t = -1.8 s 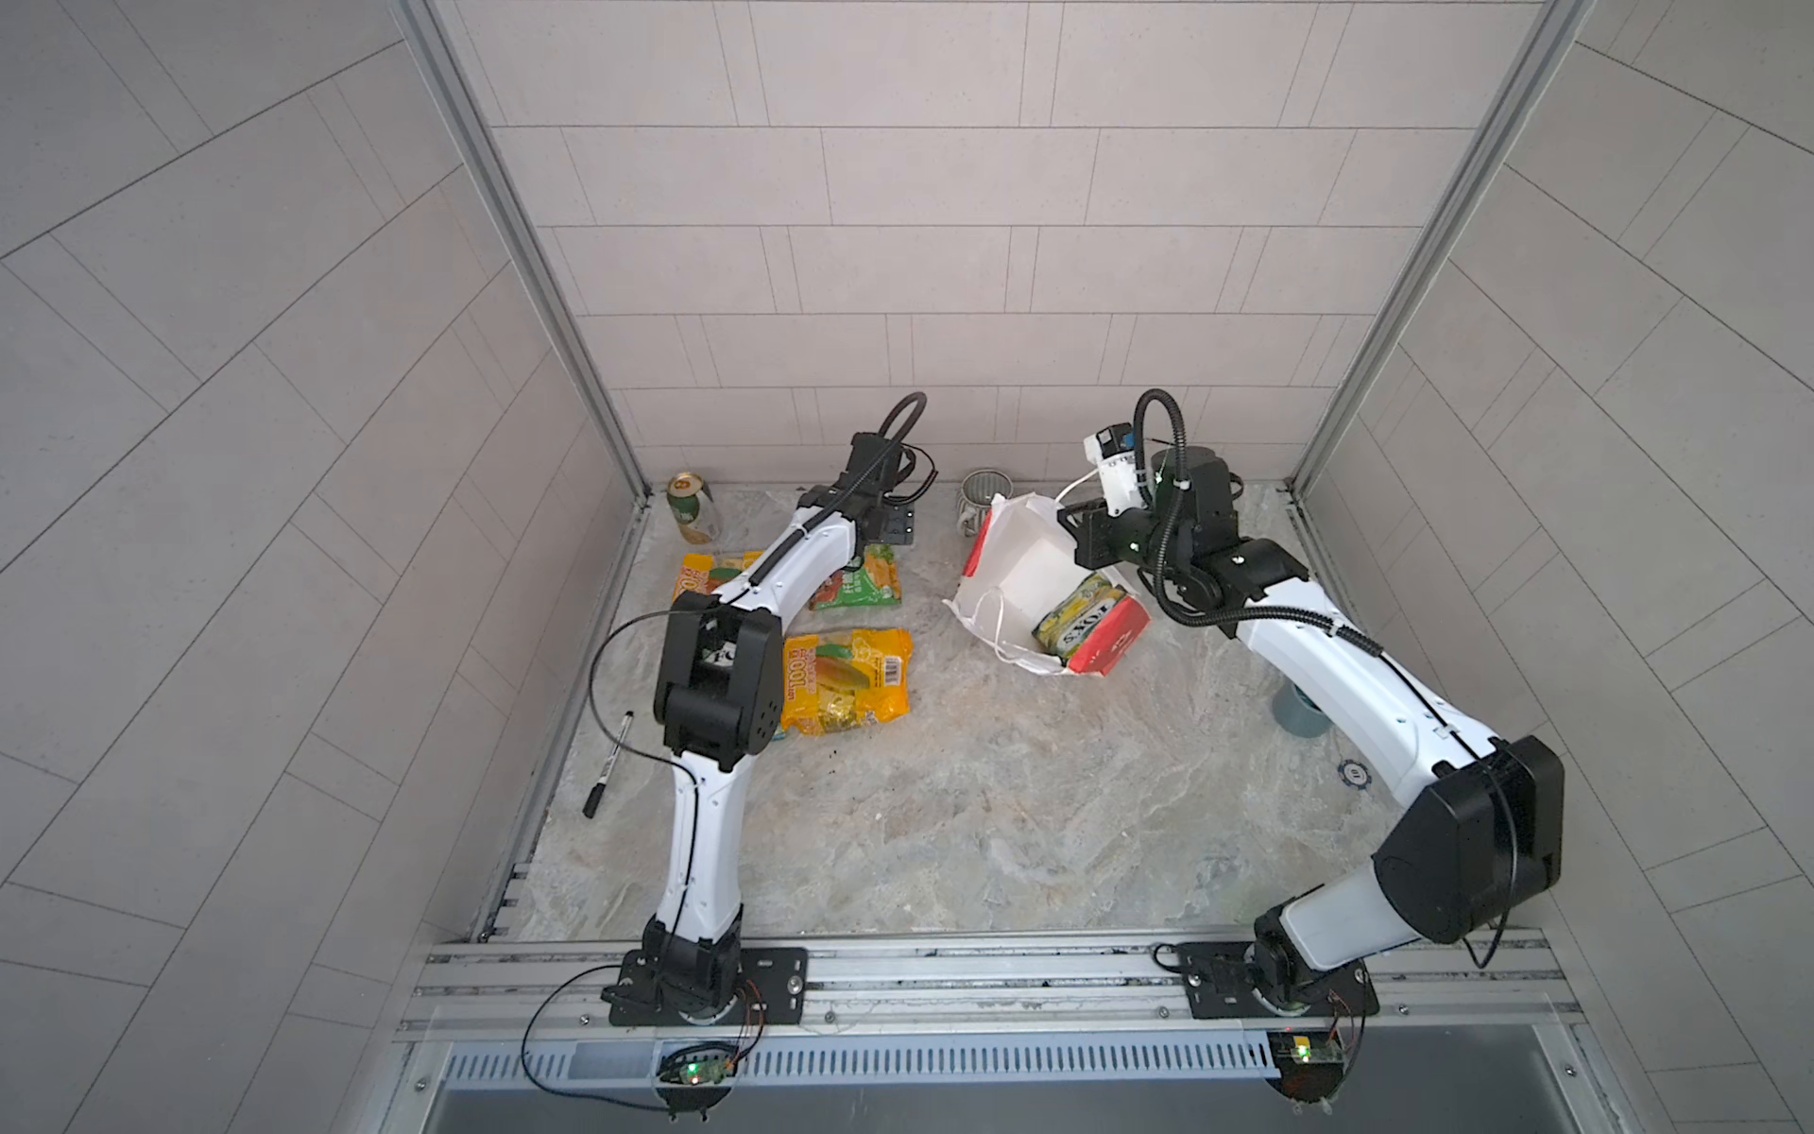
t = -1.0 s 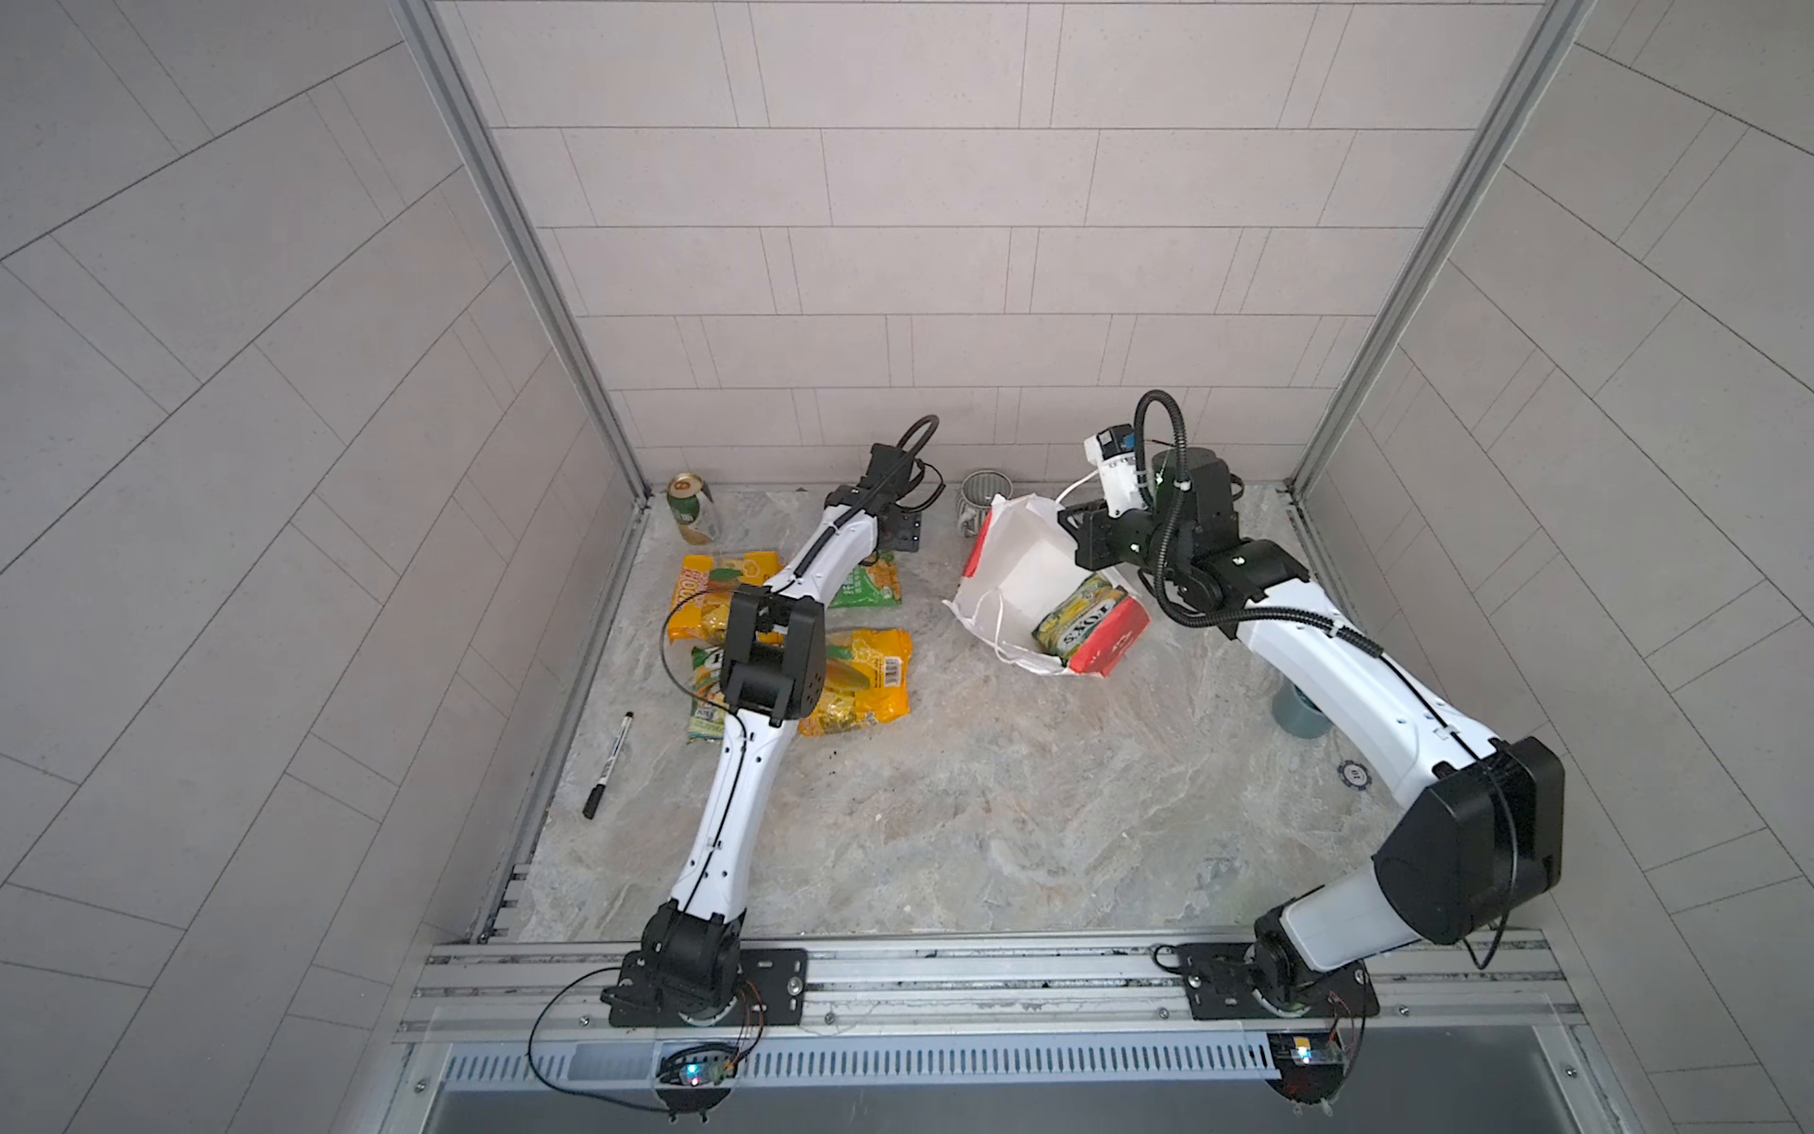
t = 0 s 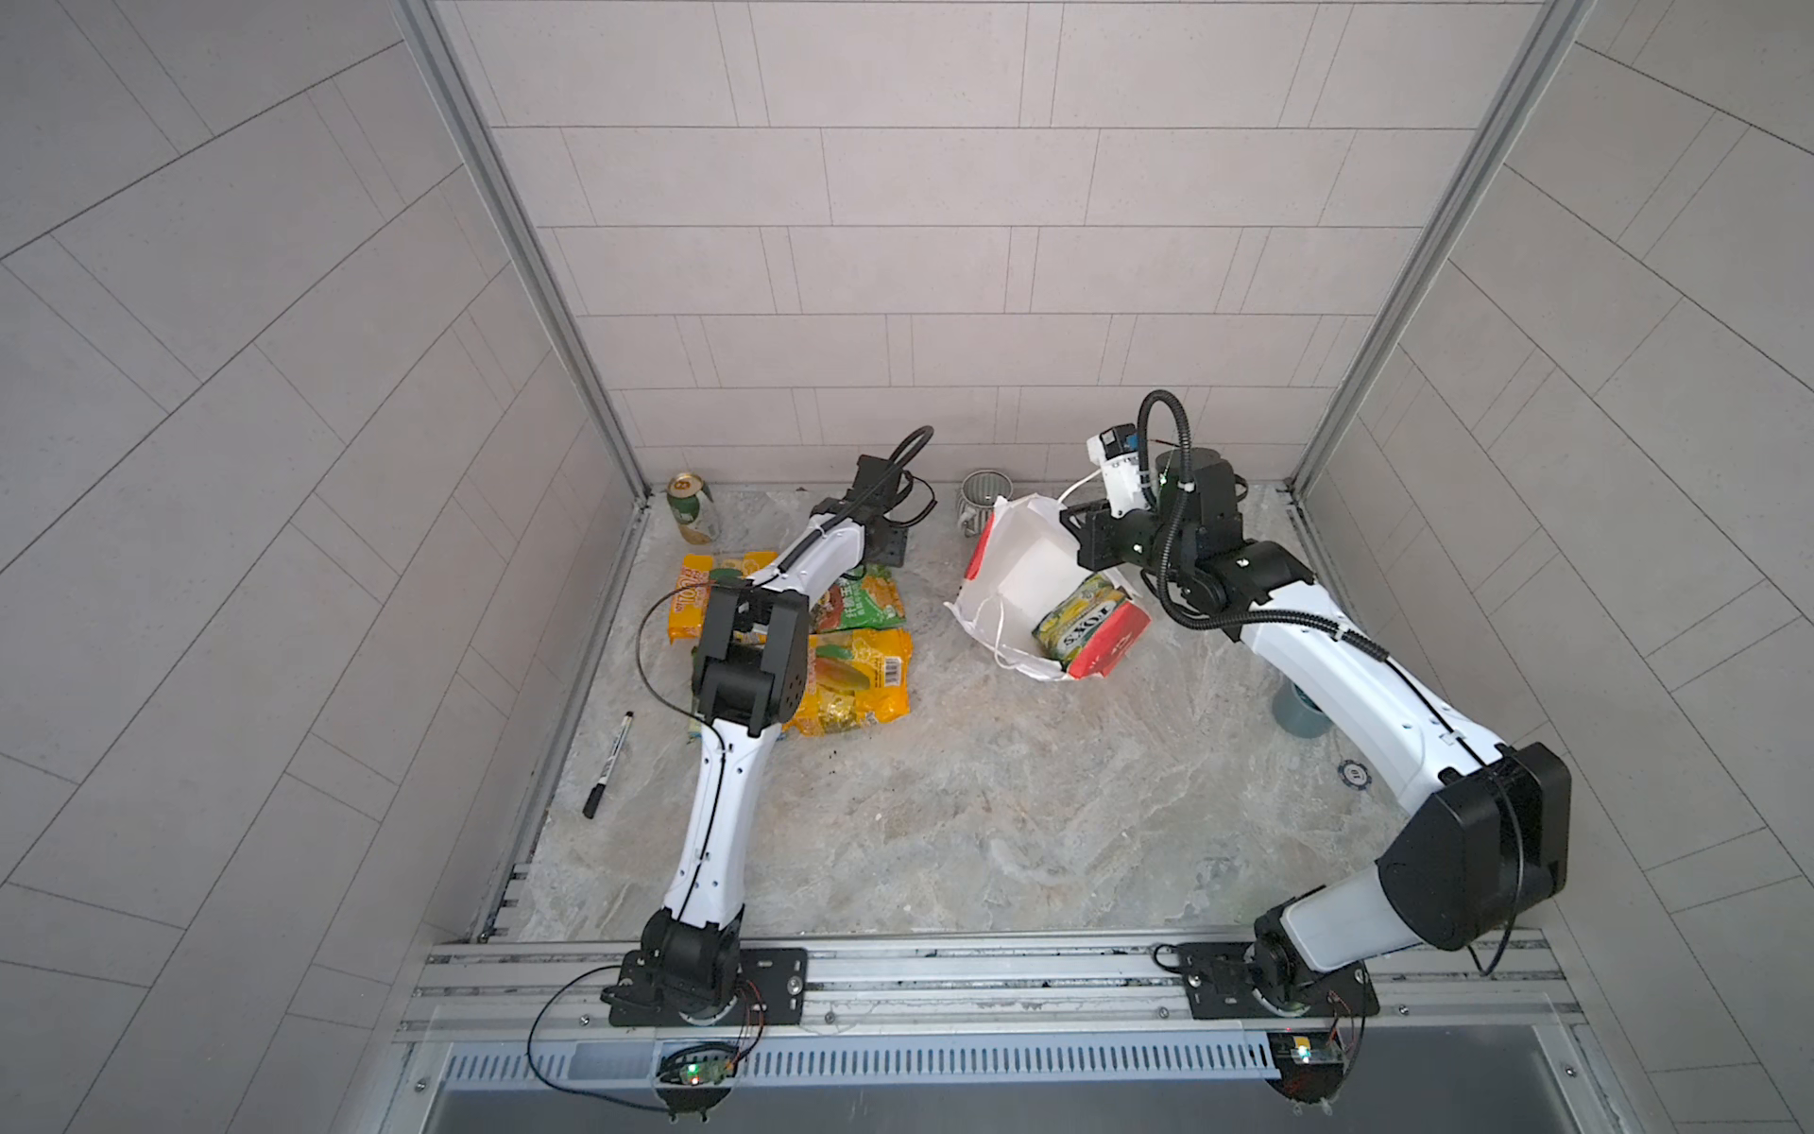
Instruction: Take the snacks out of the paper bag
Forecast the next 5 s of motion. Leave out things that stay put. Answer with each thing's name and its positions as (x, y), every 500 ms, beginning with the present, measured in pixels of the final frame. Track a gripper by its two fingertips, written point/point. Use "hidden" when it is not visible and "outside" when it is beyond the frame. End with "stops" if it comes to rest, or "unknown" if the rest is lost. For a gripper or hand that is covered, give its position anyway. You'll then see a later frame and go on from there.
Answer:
left gripper: (867, 573)/(890, 576) (885, 578)/(908, 580) (891, 611)/(911, 614) (880, 618)/(901, 620) (876, 601)/(898, 604) (876, 547)/(898, 547) (850, 558)/(873, 558) (857, 561)/(874, 568) (903, 541)/(902, 572) (949, 522)/(930, 576) (1014, 586)/(994, 630)

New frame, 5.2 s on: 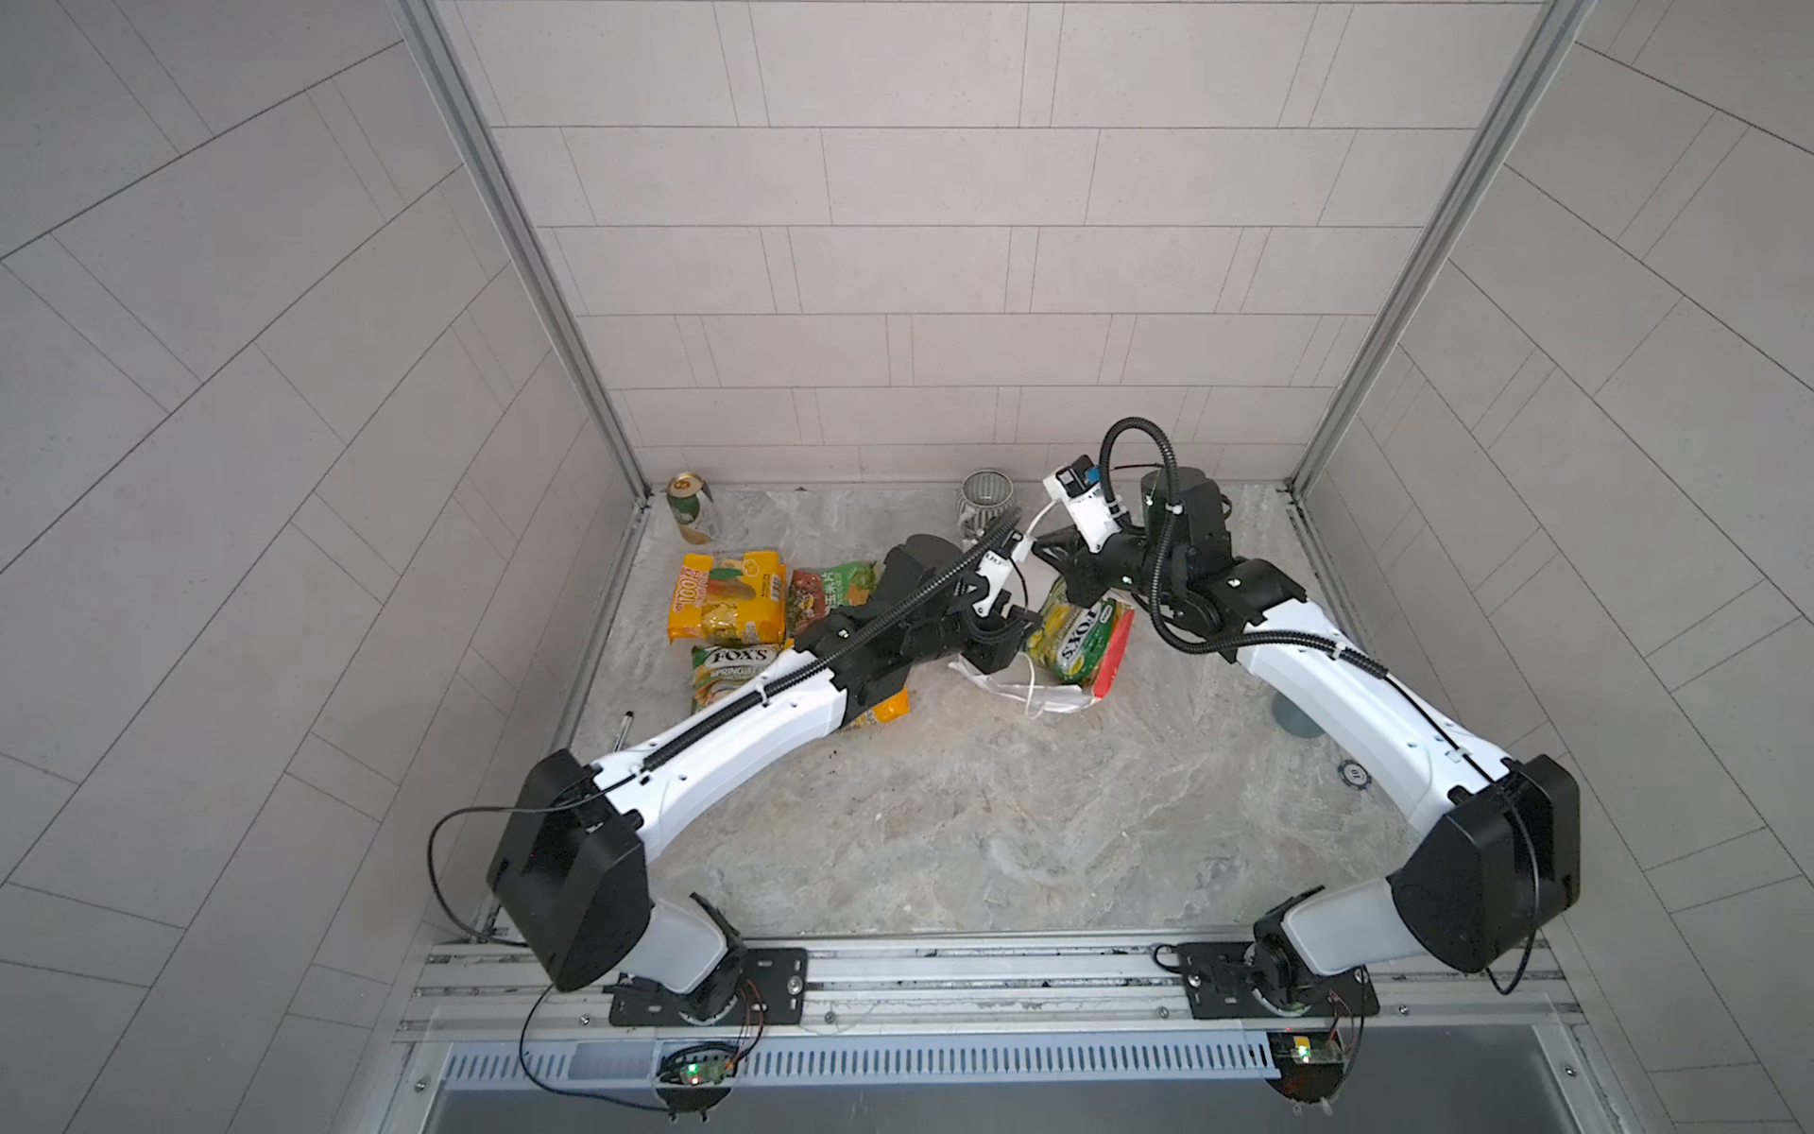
green Fox's candy packet: (1074, 632) (1069, 638) (1066, 638) (1067, 639) (1070, 639) (1069, 633) (1067, 629) (1063, 625) (1049, 614) (1025, 596) (1005, 583)
left gripper: (1040, 612)/(1020, 652) (1057, 641)/(1040, 678) (1040, 628)/(1018, 676) (1041, 599)/(1015, 655) (1070, 617)/(1047, 664) (1083, 637)/(1065, 678) (1084, 635)/(1069, 673) (1080, 629)/(1067, 663) (1060, 626)/(1053, 648) (1022, 622)/(1021, 639) (1001, 615)/(998, 632)

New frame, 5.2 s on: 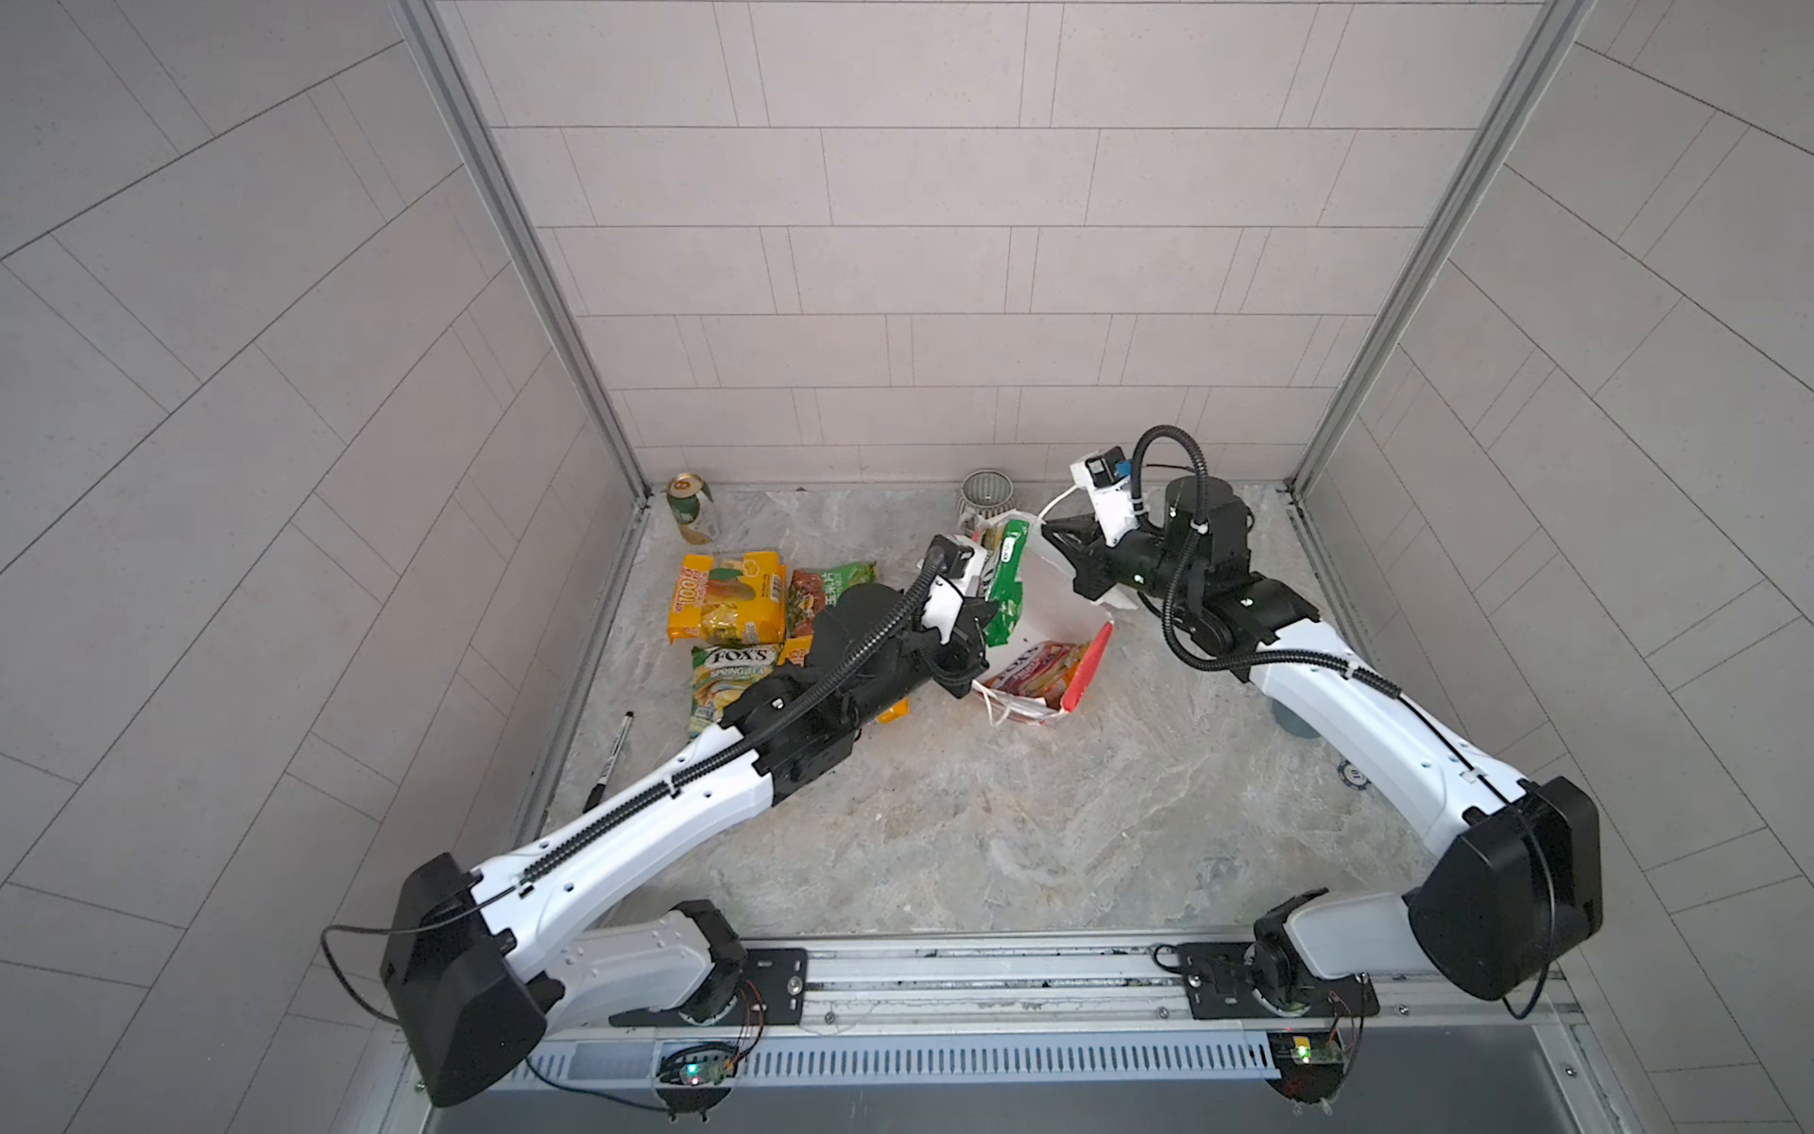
red and white paper bag: (1037, 621) (1033, 614) (1035, 598) (1042, 587) (1049, 587) (1075, 577) stops
green Fox's candy packet: (998, 578) (991, 544) (923, 523) hidden hidden hidden hidden hidden (771, 771) (775, 782) (788, 801)
left gripper: (992, 612)/(989, 629) (993, 576)/(988, 593) (933, 561)/(927, 576) (865, 613)/(857, 624) (862, 652)/(850, 661) (921, 614)/(907, 623) (969, 598)/(955, 606) (901, 641)/(887, 649) (827, 738)/(813, 744) (823, 785)/(790, 788) (850, 759)/(795, 762)
right gripper: (1040, 524)/(1046, 533) (1045, 523)/(1051, 531) (1069, 515)/(1075, 523) (1090, 508)/(1096, 516) (1097, 505)/(1103, 513) (1123, 500)/(1129, 508) stops

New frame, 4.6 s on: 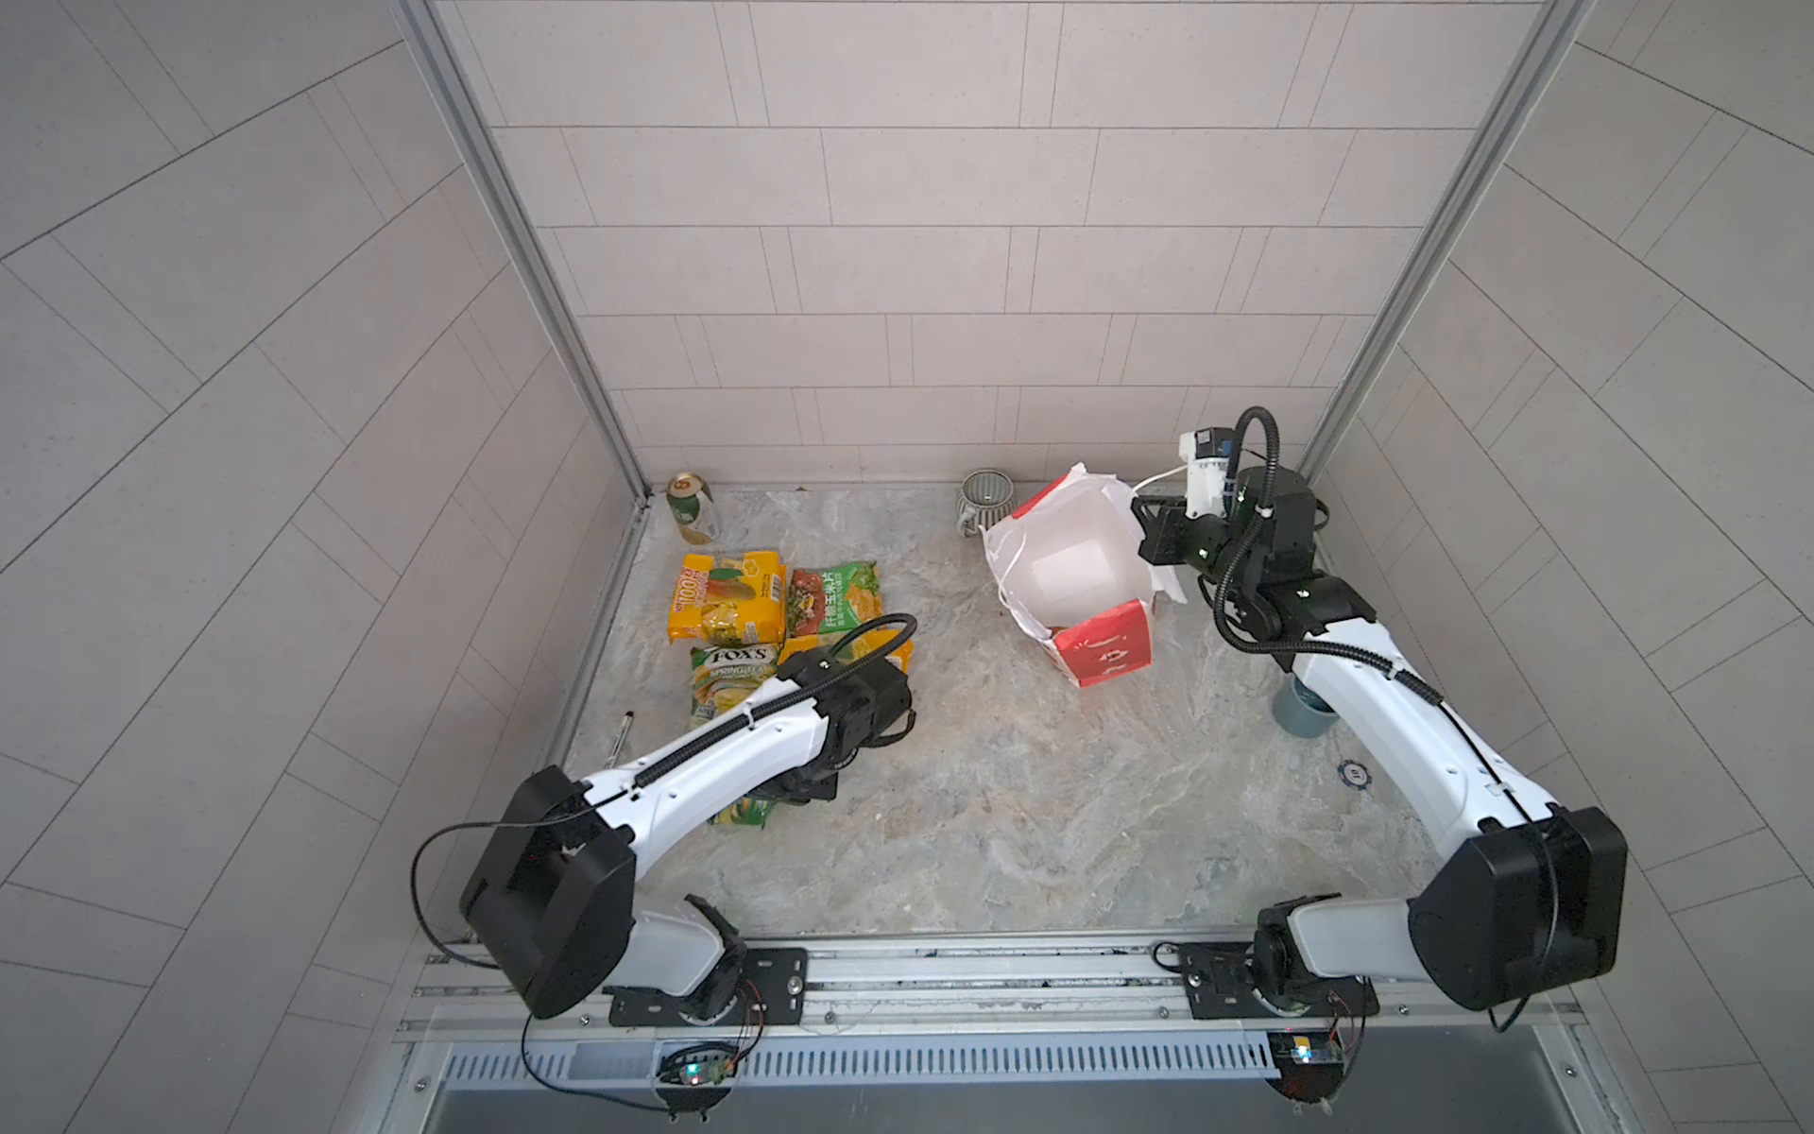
red and white paper bag: (1080, 576) (1080, 576) (1035, 595) (984, 658) (992, 669) (999, 676) stops
pink Fox's candy packet: hidden hidden (1063, 644) (1026, 669) (1020, 678) (1018, 680) (1020, 682) (1023, 684) (1027, 684) (1030, 677) (1032, 671)
left gripper: (825, 791)/(788, 794) (856, 751)/(797, 754) (881, 576)/(870, 635) (921, 618)/(896, 678) (944, 680)/(904, 740) (977, 704)/(937, 761) (995, 708)/(960, 765) (1009, 707)/(979, 763) (1023, 705)/(1000, 761) (1037, 702)/(1023, 751) (1050, 697)/(1042, 743)
right gripper: (1131, 502)/(1137, 510) (1128, 502)/(1134, 510) (1066, 507)/(1071, 516) (975, 621)/(981, 629) (978, 632)/(984, 641) (976, 627)/(981, 636) (977, 620)/(982, 628) (979, 611)/(985, 619) (981, 603)/(987, 612) stops

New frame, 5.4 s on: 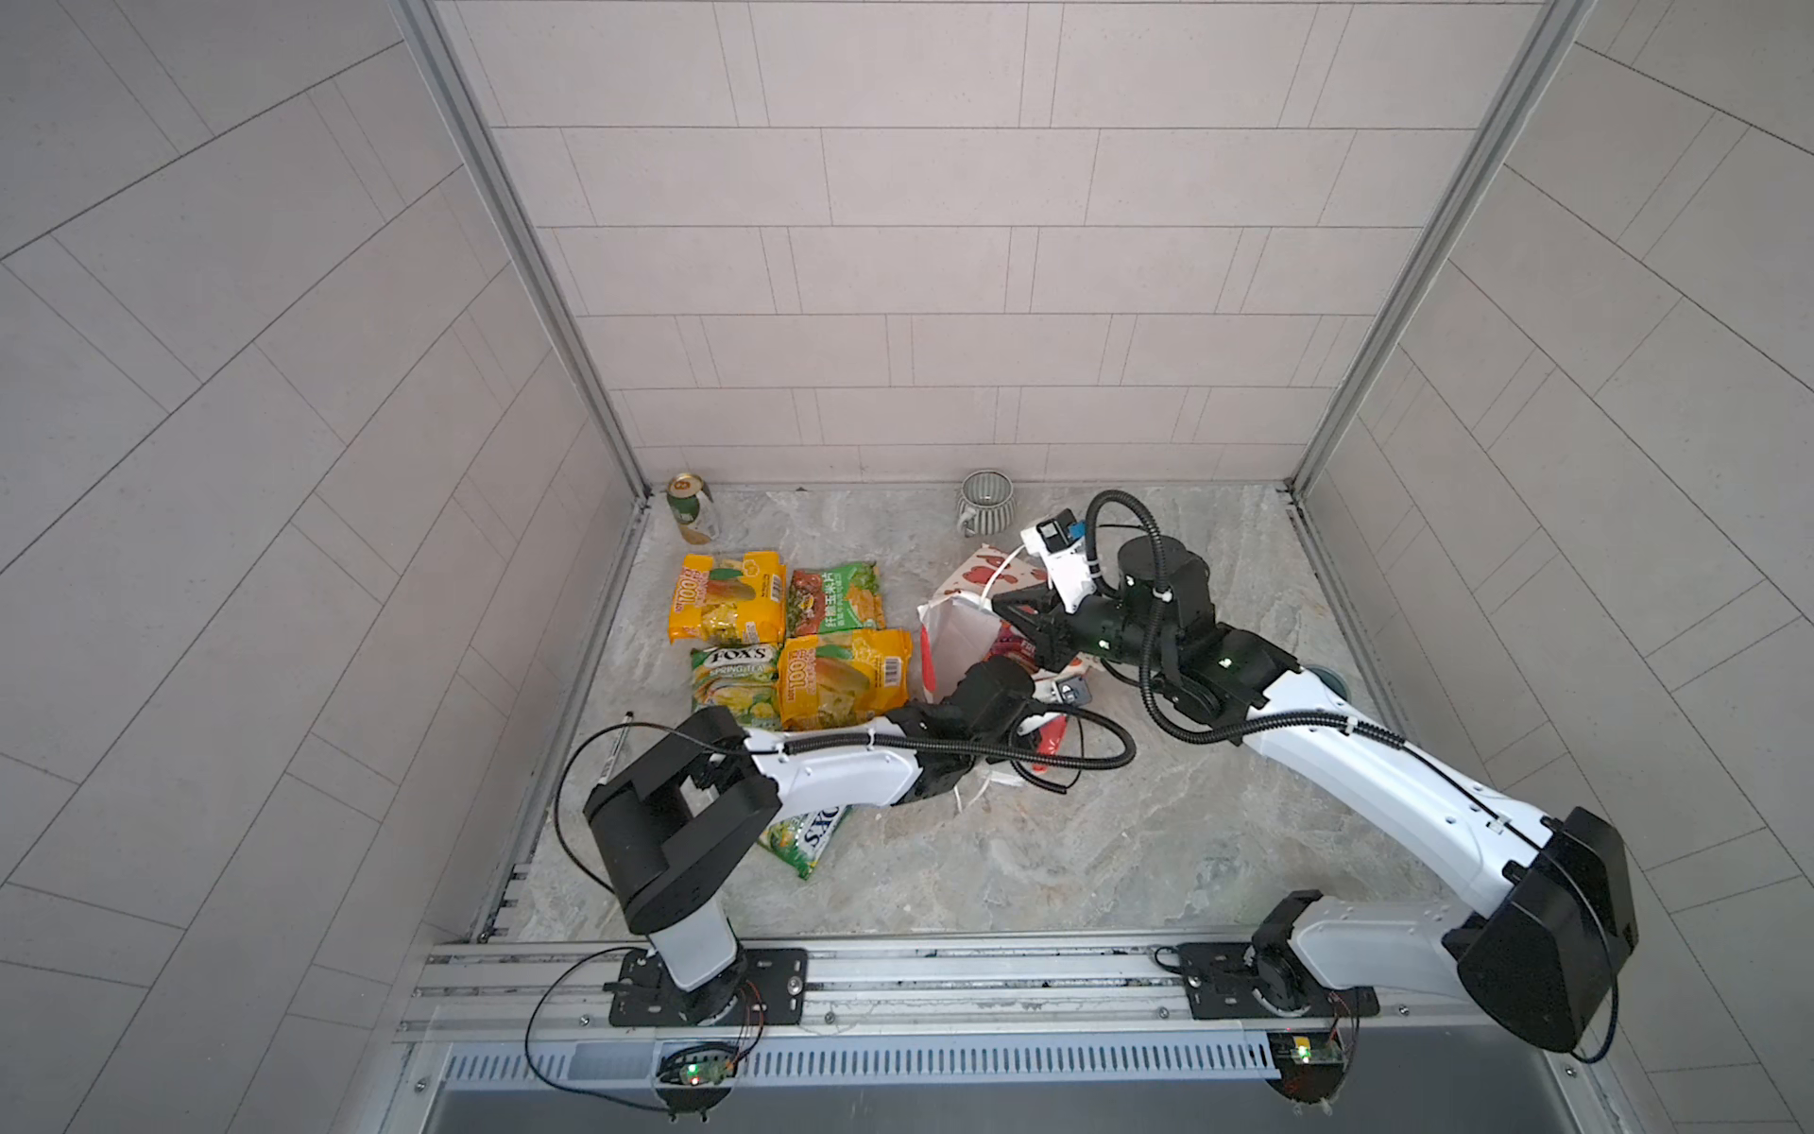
left gripper: (1057, 686)/(1052, 731) (1043, 672)/(1046, 717) (1048, 667)/(1055, 709) (1049, 662)/(1063, 700) (1045, 660)/(1066, 695) (1049, 665)/(1069, 701) (1047, 669)/(1068, 704) (1048, 675)/(1075, 707) stops

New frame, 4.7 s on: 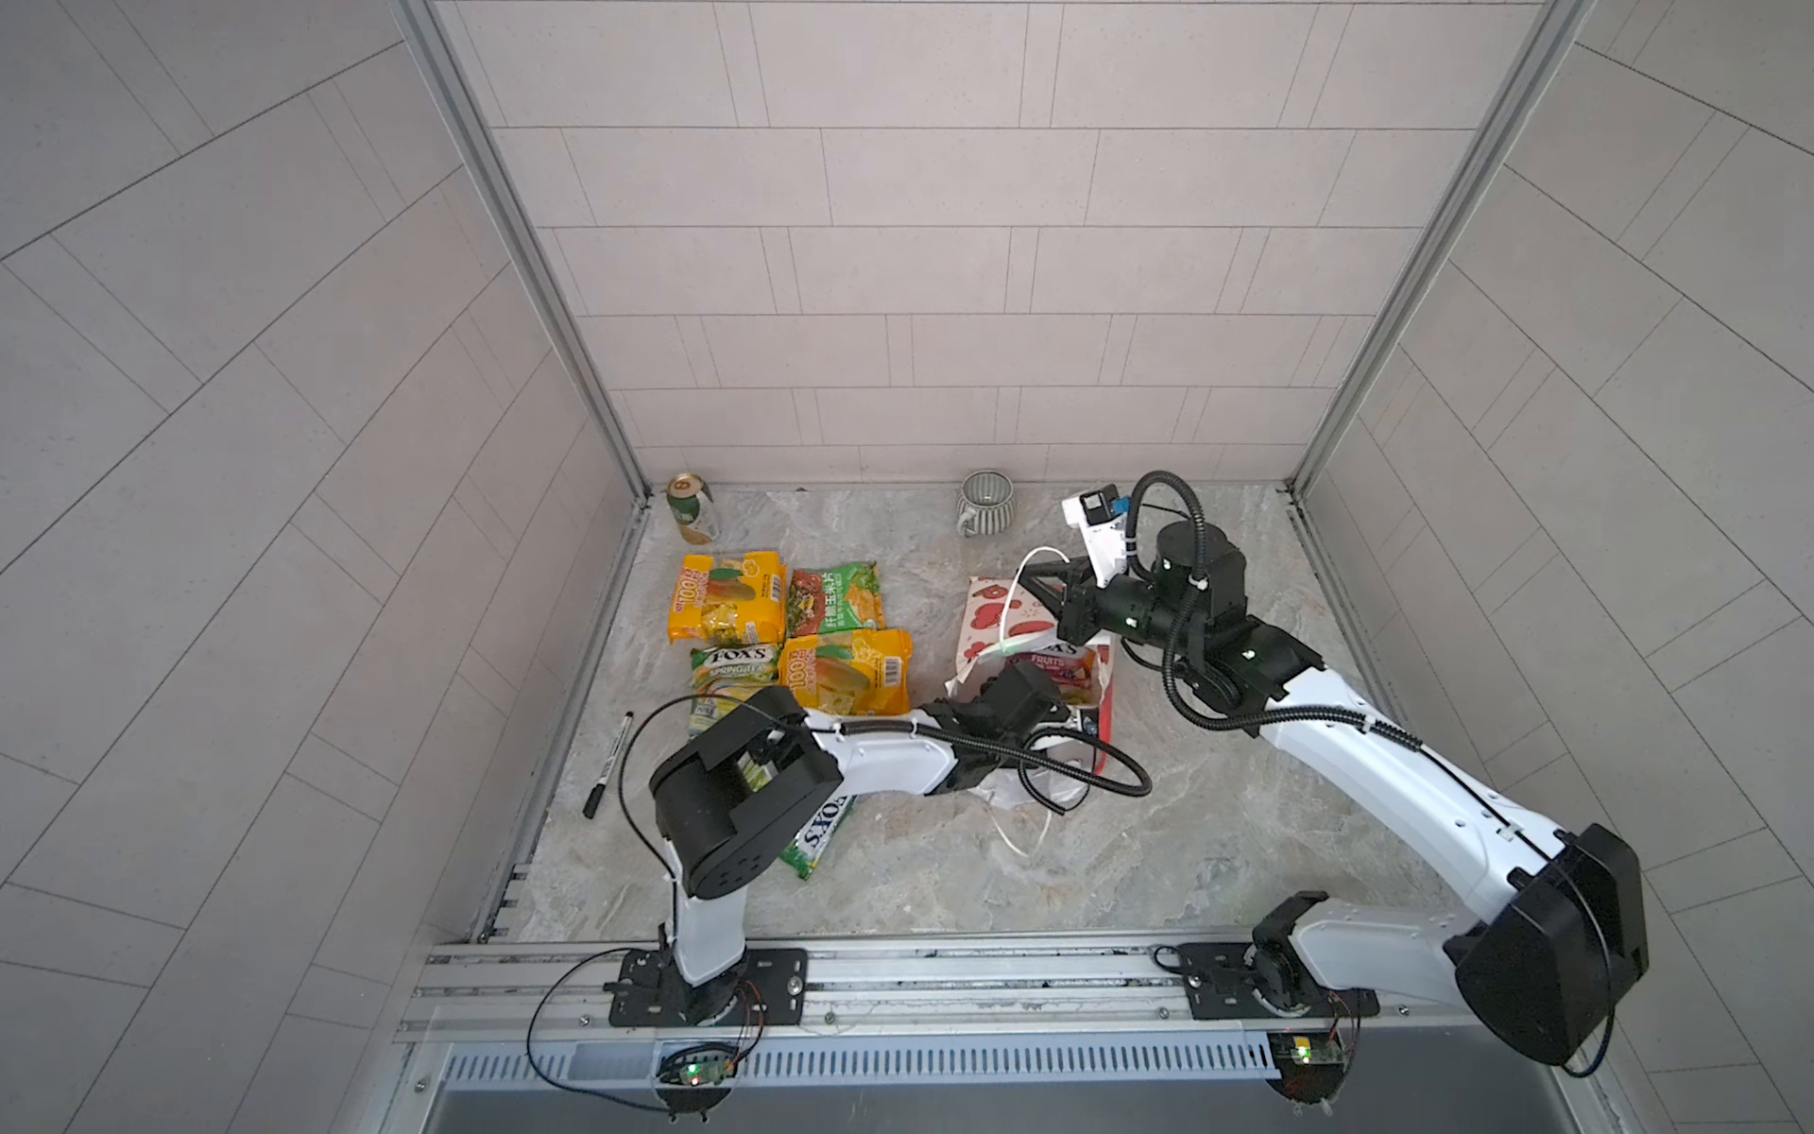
red and white paper bag: (1035, 689) (1040, 677) (1037, 672) (1037, 658) (1052, 631) (1066, 603) (1064, 577) (1053, 560) (1048, 556) (1055, 551) (1065, 545)
pink Fox's candy packet: (1054, 680) (1052, 676) (1049, 674) (1032, 692) (990, 681) (949, 671) (920, 707) (905, 758) (901, 771) (905, 775) (913, 782)
left gripper: (1052, 680)/(1083, 709) (1053, 674)/(1080, 696) (1058, 683)/(1070, 691) (1041, 690)/(1052, 699) (987, 681)/(999, 691) (934, 673)/(945, 683) (917, 712)/(927, 723) (930, 763)/(939, 776) (942, 772)/(956, 797) (928, 755)/(953, 799) (900, 724)/(931, 776)
right gripper: (1015, 570)/(1020, 578) (1015, 570)/(1020, 578) (1014, 568)/(1020, 577) (1018, 553)/(1024, 562) (1050, 512)/(1054, 520) (1081, 470)/(1085, 479) (1078, 447)/(1081, 455) (1061, 438)/(1063, 447) (1059, 429)/(1062, 437) (1069, 416)/(1071, 424) (1089, 407)/(1092, 415)

